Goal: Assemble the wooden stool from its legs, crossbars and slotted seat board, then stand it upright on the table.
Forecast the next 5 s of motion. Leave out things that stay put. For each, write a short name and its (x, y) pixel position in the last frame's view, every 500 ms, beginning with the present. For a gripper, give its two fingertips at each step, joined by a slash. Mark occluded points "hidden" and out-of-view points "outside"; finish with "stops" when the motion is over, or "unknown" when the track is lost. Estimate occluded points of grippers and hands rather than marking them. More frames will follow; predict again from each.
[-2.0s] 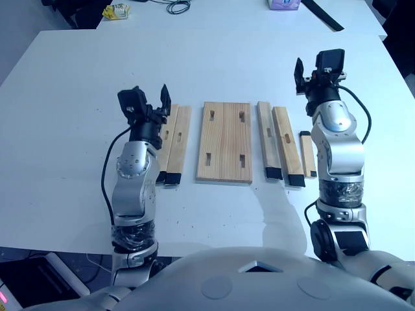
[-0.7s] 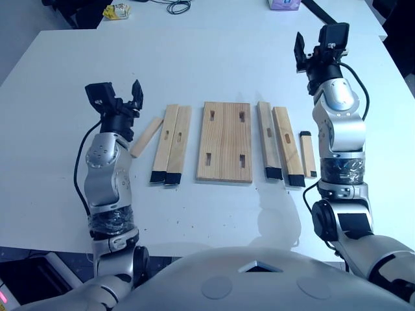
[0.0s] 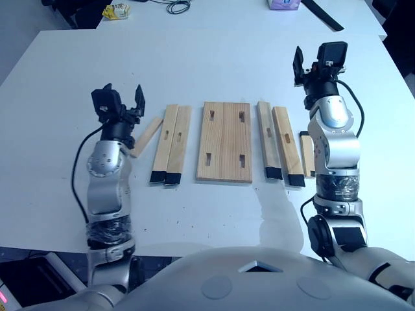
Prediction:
short plain wooden crossbar: (147, 137) (147, 137) (147, 137) (145, 137) (143, 137) (159, 81) (187, 63) (210, 65) (231, 82) (235, 91) (235, 91)
left gripper: (110, 83)/(139, 84) (123, 108)/(146, 113) (136, 132)/(153, 143) (137, 133)/(151, 141) (138, 134)/(148, 140) (152, 82)/(163, 86) (178, 65)/(188, 72) (200, 68)/(210, 78) (220, 83)/(228, 97) (224, 92)/(232, 107) (227, 88)/(232, 106)
right gripper: (298, 45)/(326, 44) (302, 49)/(330, 48) (307, 52)/(333, 51) (308, 52)/(334, 51) (309, 52)/(335, 52) (280, 48)/(303, 43) (253, 42)/(261, 28) (238, 54)/(237, 35) (231, 76)/(224, 56) (227, 77)/(223, 66) (226, 76)/(224, 65)

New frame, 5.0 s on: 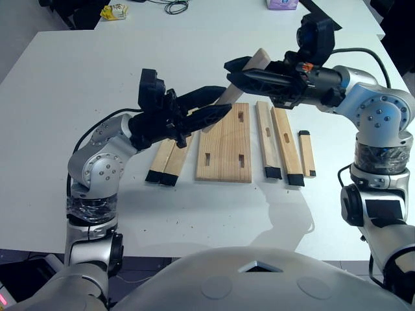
short plain wooden crossbar: (235, 91) (243, 78) (291, 95) (299, 113) (295, 123) (294, 126) stops
left gripper: (227, 88)/(232, 106) (206, 121)/(213, 139) (186, 103)/(198, 117) (176, 96)/(190, 107) stops
right gripper: (226, 76)/(224, 65) (233, 69)/(233, 56) (279, 96)/(279, 83) (288, 116)/(287, 105) (285, 125)/(283, 115) (285, 128)/(283, 117) (285, 129)/(285, 118) (285, 126)/(285, 116) (287, 129)/(288, 113) (287, 124)/(290, 104) (276, 90)/(282, 68)

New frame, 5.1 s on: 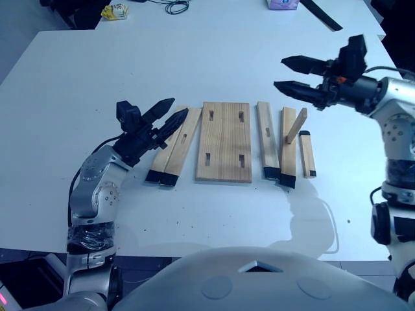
short plain wooden crossbar: (296, 126) (296, 126) (297, 126) (300, 125) (301, 125) (299, 126) (298, 125) (300, 123) (305, 118) stops
wooden leg with black tip: (288, 147) (288, 147) (288, 147) (289, 146) (290, 146) (290, 146) (289, 146) (292, 144) (297, 140) stops
left gripper: (174, 98)/(189, 108) (173, 96)/(187, 105) (173, 95)/(187, 104) (160, 95)/(174, 102) (126, 107)/(141, 108) (97, 129)/(112, 125) (102, 135)/(115, 131) (109, 130)/(123, 126) (112, 128)/(126, 125) (111, 137)/(125, 133) (112, 132)/(126, 129)
right gripper: (274, 84)/(281, 61) (272, 73)/(283, 53) (269, 76)/(281, 59) (278, 73)/(293, 59) (302, 68)/(318, 56) (312, 114)/(319, 98) (301, 151)/(305, 135) (279, 155)/(287, 140) (289, 152)/(298, 137) (299, 159)/(311, 145) (290, 154)/(306, 143)

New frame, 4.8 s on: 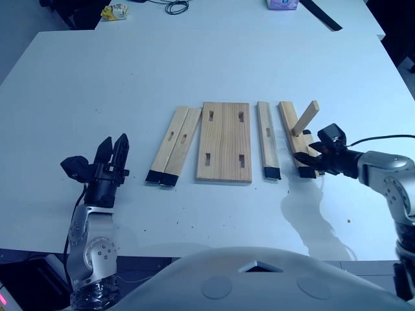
short plain wooden crossbar: (305, 118) (302, 118) (302, 118) (307, 112) (315, 82) (315, 59) (314, 44) (305, 28) (290, 9) (281, 6) (271, 26)
wooden leg with black tip: (296, 139) (294, 139) (293, 139) (299, 133) (300, 104) (287, 80) (276, 65) (265, 49) (261, 37) (249, 38) (212, 53)
left gripper: (110, 136)/(124, 133) (114, 126)/(129, 124) (117, 117)/(131, 116) (114, 98)/(129, 96) (110, 75)/(125, 73) (107, 56)/(120, 53) (116, 41)/(128, 38) (146, 29)/(157, 29) (181, 36)/(192, 38) (214, 39)/(222, 46) (226, 50)/(234, 64)
right gripper: (293, 154)/(308, 145) (285, 153)/(302, 140) (287, 148)/(303, 140) (292, 141)/(308, 136) (293, 114)/(310, 112) (280, 95)/(300, 95) (273, 83)/(292, 84) (264, 72)/(283, 70) (260, 56)/(276, 49) (255, 66)/(267, 52) (247, 97)/(252, 75)

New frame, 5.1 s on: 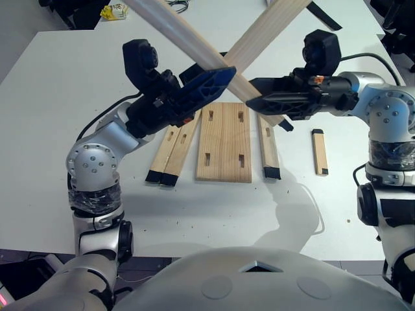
short plain wooden crossbar: (269, 30) (267, 31) (267, 34) (245, 63) (219, 109) (220, 125) (221, 130) (225, 133) (227, 134) stops
wooden leg with black tip: (204, 56) (201, 62) (202, 65) (193, 86) (174, 113) (175, 124) (175, 128) (179, 129) (182, 129) (184, 129) (187, 128)
left gripper: (227, 52)/(236, 69) (224, 65)/(239, 71) (224, 67)/(237, 73) (210, 83)/(221, 96) (192, 112)/(197, 128) (194, 123)/(197, 140) (195, 127)/(197, 145) (199, 128)/(199, 147) (202, 129)/(201, 147) (203, 128)/(203, 146) (204, 128)/(205, 145)
right gripper: (246, 103)/(249, 80) (239, 104)/(244, 82) (238, 106)/(243, 84) (246, 125)/(242, 97) (272, 133)/(272, 102) (276, 121)/(281, 93) (274, 123)/(281, 96) (270, 130)/(277, 102) (267, 132)/(276, 105) (265, 131)/(277, 105) (264, 130)/(278, 106)

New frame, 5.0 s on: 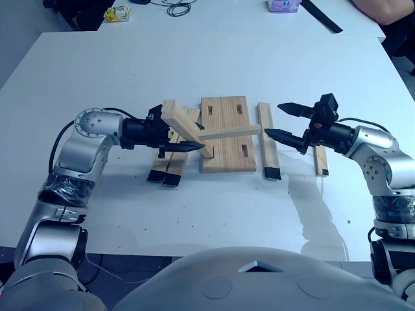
wooden leg with black tip: (167, 144) (167, 144) (167, 144) (167, 144) (168, 144) (167, 144) (164, 144) (162, 144) (157, 139) (152, 135) (109, 84)
left gripper: (204, 128)/(205, 145) (193, 146)/(196, 164) (182, 141)/(189, 161) (156, 134)/(174, 141) (158, 133)/(177, 139) (162, 135)/(179, 141) (156, 138)/(174, 143) (151, 143)/(170, 146) (147, 143)/(165, 146) (142, 143)/(161, 146) (105, 97)/(125, 96)
right gripper: (264, 130)/(278, 106) (266, 126)/(280, 102) (277, 119)/(295, 98) (277, 111)/(300, 97) (274, 112)/(296, 100) (271, 113)/(293, 101) (271, 116)/(293, 103) (271, 117)/(293, 105) (270, 118)/(292, 106) (269, 118)/(291, 107) (278, 95)/(300, 85)

